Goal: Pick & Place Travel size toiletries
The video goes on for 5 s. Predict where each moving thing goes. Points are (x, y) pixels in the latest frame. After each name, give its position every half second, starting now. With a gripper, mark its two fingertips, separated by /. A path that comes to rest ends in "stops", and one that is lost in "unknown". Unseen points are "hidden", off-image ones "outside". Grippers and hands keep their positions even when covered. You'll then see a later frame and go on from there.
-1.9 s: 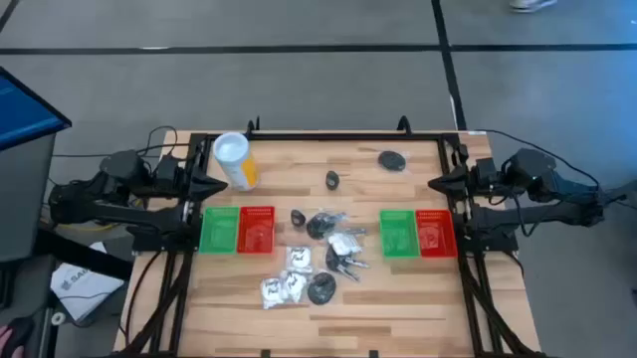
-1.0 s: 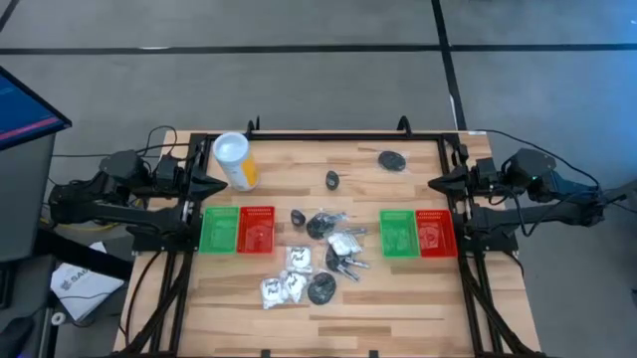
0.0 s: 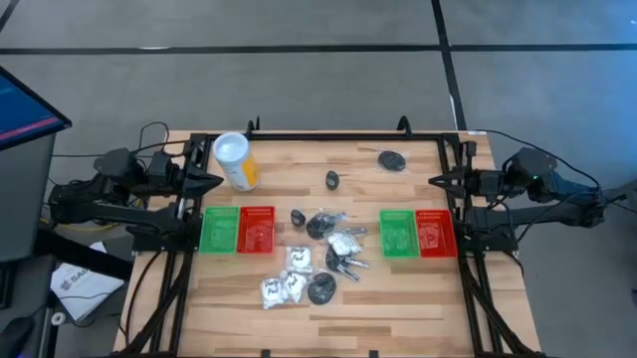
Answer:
small dark oval toiletry bottle: (332, 180) (332, 180) (332, 180) (332, 180) (332, 180) (332, 180) (332, 180) (332, 180) (332, 180) (335, 181) (347, 189)
robot's left gripper: (226, 180)/(226, 180) (228, 178)/(228, 178) (243, 182)/(243, 182) (261, 186)/(261, 186) (261, 184)/(261, 184) (261, 185)/(261, 185) (270, 189)/(270, 189) (275, 191)/(275, 191) stops
robot's right gripper: (426, 183)/(426, 183) (426, 182)/(426, 182) (416, 181)/(416, 181) (384, 153)/(384, 153) (365, 153)/(365, 153) (347, 168)/(351, 157) (335, 176)/(340, 162) (327, 181)/(332, 168) (323, 179)/(327, 170) (324, 177)/(326, 172) (338, 183)/(339, 178)

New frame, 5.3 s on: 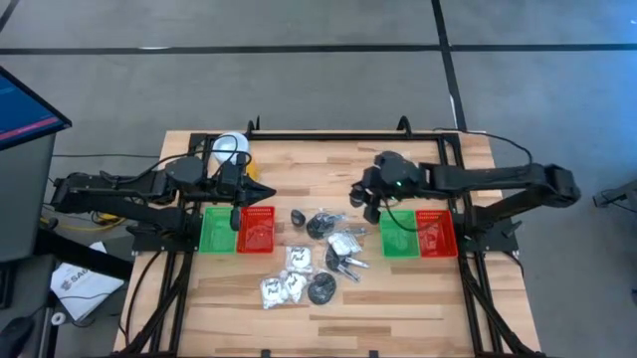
small dark oval toiletry bottle: (356, 197) (381, 209) (403, 218) (423, 226) (425, 225) (427, 223) (428, 223) stops
robot's left gripper: (277, 192)/(277, 192) (278, 195)/(278, 195) (280, 198)/(280, 198) (281, 201)/(281, 201) (281, 203)/(281, 203) (281, 203)/(281, 203) (281, 203)/(281, 203) (288, 205)/(288, 211) (299, 204)/(301, 220) (300, 205)/(303, 221) (302, 210)/(304, 224)
robot's right gripper: (350, 194)/(351, 188) (384, 204)/(387, 198) (412, 202)/(416, 198) (422, 207)/(427, 204) (424, 208)/(429, 206) (422, 210)/(430, 205) (424, 208)/(429, 205) (421, 203)/(427, 199) (415, 202)/(421, 197) stops

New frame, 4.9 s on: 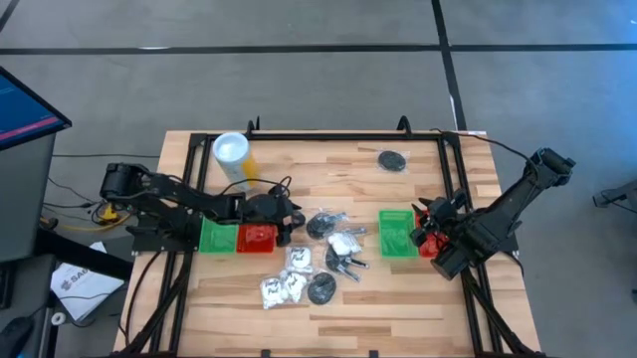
small dark oval toiletry bottle: (298, 218) (299, 220) (299, 219) (303, 208) (322, 206) (337, 208) (347, 208) (351, 209) (351, 208) (356, 204) (376, 202)
robot's left gripper: (302, 210)/(305, 224) (303, 215)/(305, 222) (304, 212)/(305, 220) (307, 199)/(308, 207) (327, 198)/(328, 206) (342, 198)/(342, 207) (356, 203)/(356, 212) (357, 203)/(357, 211) (357, 203)/(357, 211) (357, 197)/(357, 210) (349, 192)/(350, 205)
robot's right gripper: (412, 204)/(417, 199) (412, 204)/(417, 199) (411, 204)/(417, 199) (400, 206)/(405, 200) (383, 207)/(388, 200) (363, 217)/(372, 200) (350, 219)/(357, 201) (346, 216)/(353, 198) (346, 212)/(351, 199) (347, 209)/(353, 197) (372, 210)/(379, 199)

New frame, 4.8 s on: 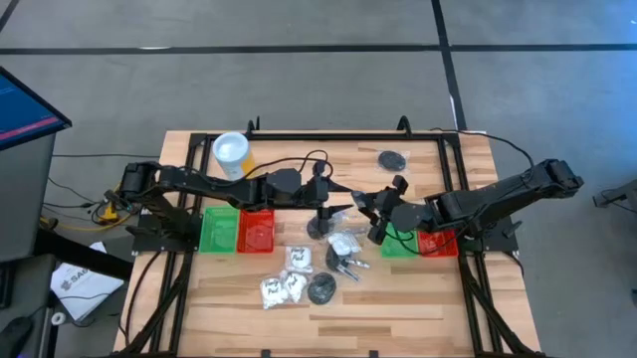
small dark oval toiletry bottle: (362, 201) (397, 204) (416, 218) (428, 227) (430, 228) (430, 228) (429, 230) (428, 235) (430, 239) hidden hidden
robot's left gripper: (352, 192)/(353, 206) (343, 196)/(344, 209) (340, 200)/(341, 213) (340, 205)/(341, 217) (340, 206)/(341, 218) (340, 206)/(341, 218) (340, 206)/(341, 219) (340, 206)/(340, 219) (332, 220)/(332, 233) (331, 237)/(328, 249) (328, 235)/(325, 246)
robot's right gripper: (359, 208)/(365, 197) (396, 215)/(404, 206) (421, 236)/(430, 228) (429, 240)/(439, 233) (431, 241)/(441, 234) (431, 240)/(441, 234) (429, 241)/(442, 233) (432, 239)/(439, 235) (416, 232)/(420, 227) (396, 231)/(400, 226) (387, 226)/(390, 220)

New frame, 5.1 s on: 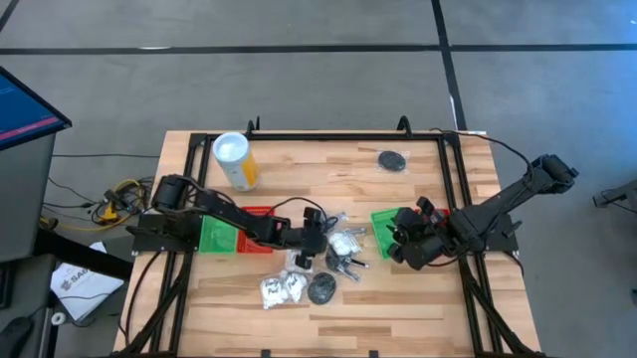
clear bag of white cotton swabs: (344, 243) (345, 243) (342, 241) (339, 240) (334, 225) (334, 223) (337, 221) (339, 219) (340, 216) (342, 213) (364, 214)
robot's left gripper: (327, 231)/(325, 242) (330, 234)/(328, 245) (331, 237)/(331, 237) (334, 228)/(334, 228) (332, 218)/(332, 218) (332, 214)/(332, 214) (334, 213)/(334, 213) (335, 211)/(335, 211) (336, 211)/(336, 211) (323, 189)/(324, 191) (320, 188)/(322, 193)
robot's right gripper: (387, 225)/(390, 219) (386, 225)/(390, 219) (386, 225)/(390, 219) (381, 227)/(384, 221) (371, 226)/(374, 220) (361, 226)/(363, 219) (357, 222)/(363, 207) (352, 219)/(356, 207) (352, 215)/(353, 214) (353, 215)/(353, 215) (369, 216)/(369, 216)

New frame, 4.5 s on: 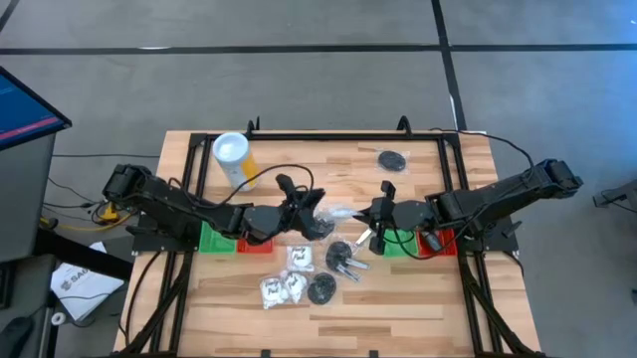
clear bag of white cotton swabs: (342, 213) (364, 214) (386, 216) (396, 221) (395, 219) (394, 218) (394, 217) (392, 217) (391, 217) (391, 217) hidden
robot's left gripper: (323, 189)/(324, 191) (320, 188)/(322, 193) (327, 214)/(328, 218) (330, 225)/(331, 230) (331, 230)/(331, 235) (331, 229)/(331, 234) (331, 229)/(331, 234) (332, 222)/(332, 228) (330, 216)/(333, 226) stops
robot's right gripper: (353, 215)/(353, 215) (369, 216)/(369, 216) (397, 221)/(397, 221) (408, 224)/(408, 224) (407, 222)/(407, 222) (405, 218)/(407, 217) (404, 217)/(409, 211) (395, 216)/(402, 205) (382, 217)/(388, 206) (378, 218)/(383, 208) (372, 222)/(377, 211)

